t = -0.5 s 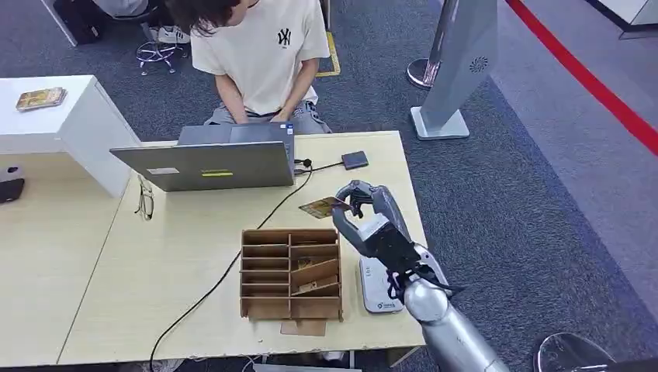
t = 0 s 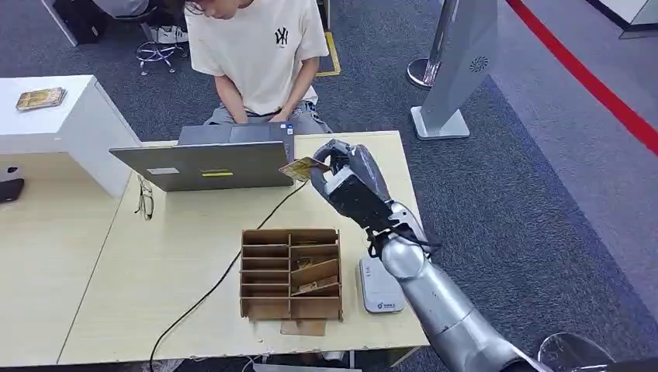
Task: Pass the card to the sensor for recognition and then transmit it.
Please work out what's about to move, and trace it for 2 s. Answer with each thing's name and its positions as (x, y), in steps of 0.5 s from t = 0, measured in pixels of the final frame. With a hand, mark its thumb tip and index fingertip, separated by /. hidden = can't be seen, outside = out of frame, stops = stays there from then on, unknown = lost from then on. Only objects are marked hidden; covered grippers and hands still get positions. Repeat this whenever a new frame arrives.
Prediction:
robot hand: (314, 171)/(318, 159) (306, 135)/(310, 124) (307, 118)/(312, 107) (310, 117)/(316, 107) (308, 122)/(313, 112)
human hand on the right: (266, 127)/(266, 137) (270, 122)/(272, 129) (271, 103)/(274, 110) (280, 94)/(284, 103) (302, 116)/(309, 125)

